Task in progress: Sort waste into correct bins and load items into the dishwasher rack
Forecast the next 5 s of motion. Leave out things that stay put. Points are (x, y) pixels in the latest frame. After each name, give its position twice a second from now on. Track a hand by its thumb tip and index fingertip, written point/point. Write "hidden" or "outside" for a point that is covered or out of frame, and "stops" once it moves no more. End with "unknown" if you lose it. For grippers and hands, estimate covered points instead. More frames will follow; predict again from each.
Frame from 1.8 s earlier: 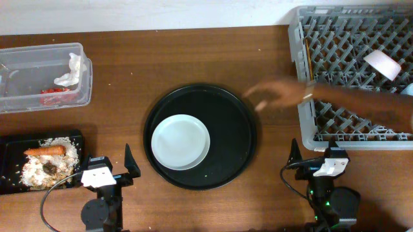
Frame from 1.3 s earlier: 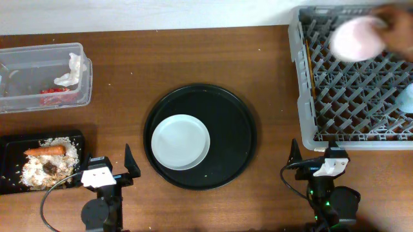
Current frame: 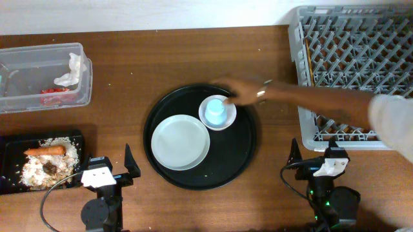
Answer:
small pink bowl: (217, 113) (217, 113) (217, 113) (217, 113) (217, 113) (217, 113) (212, 109) (208, 106) stops
light blue cup: (216, 111) (216, 111) (216, 111) (216, 111) (216, 111) (216, 111) (212, 108) (208, 105) stops
wooden chopstick: (310, 68) (311, 63) (311, 59) (287, 46) (252, 33) (251, 45) (238, 99) (230, 131) (233, 135) stops
wooden chopstick: (310, 64) (309, 58) (307, 51) (303, 33) (277, 23) (255, 43) (241, 104) (227, 141) stops
hand on the right: (225, 102)/(212, 82) (258, 84)/(249, 68) (291, 66)/(287, 54) (301, 40)/(300, 31) (267, 29)/(266, 17) (251, 51)/(247, 39) (237, 110)/(233, 100) (230, 136)/(228, 131) (245, 121)/(240, 119) outside outside

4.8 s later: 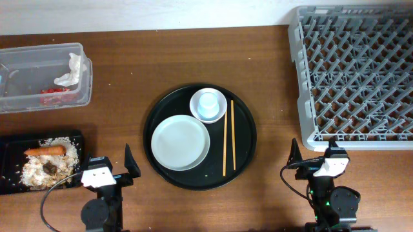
orange carrot: (46, 151) (44, 148) (35, 150) (27, 149) (62, 145) (119, 145) (164, 144) (185, 162) (199, 173) stops
brown food scrap: (50, 168) (50, 168) (50, 168) (50, 168) (50, 168) (50, 168) (50, 168) (50, 168) (49, 169) (46, 155) (100, 148)
hand on the left: outside outside (33, 157)/(35, 146) (32, 157)/(23, 145) (44, 153)/(39, 141) (59, 150)/(67, 140) (100, 147)/(116, 141) (172, 161)/(185, 162) (98, 174)/(108, 168) (43, 161)/(50, 151) (67, 141)/(77, 134)

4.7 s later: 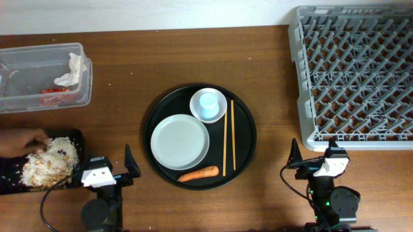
brown food scrap: (44, 146) (137, 150) (212, 153) stops
rectangular black tray: (40, 162) (40, 162) (49, 157) (96, 135) (142, 112) (165, 109) (160, 107) (64, 134) (35, 164) stops
rice and peanut shells: (50, 164) (50, 164) (59, 161) (107, 146) (156, 130) (179, 142) stops
crumpled white napkin: (72, 71) (72, 71) (72, 71) (72, 71) (72, 71) (72, 71) (72, 71) (72, 71) (73, 67) (87, 54) (136, 75)
red wrapper: (58, 96) (58, 96) (58, 96) (58, 96) (58, 96) (58, 96) (58, 96) (58, 96) (60, 89) (78, 67) (120, 92)
hand on the left: (43, 151)/(50, 143) (83, 134)/(96, 128) (116, 118)/(130, 113) (116, 102)/(120, 97) (116, 87)/(109, 81) (132, 92)/(134, 79) (115, 104)/(124, 86) (38, 116)/(25, 111) (51, 78)/(55, 64) (74, 67)/(88, 60) (122, 85)/(136, 78)

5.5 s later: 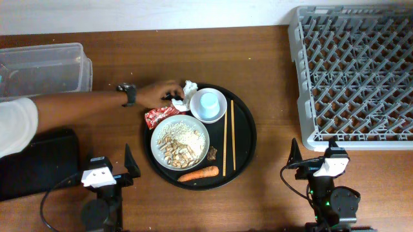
hand on the left: (170, 103)/(183, 95) (90, 128)/(89, 112) (42, 196)/(48, 178) outside outside outside outside outside outside outside outside

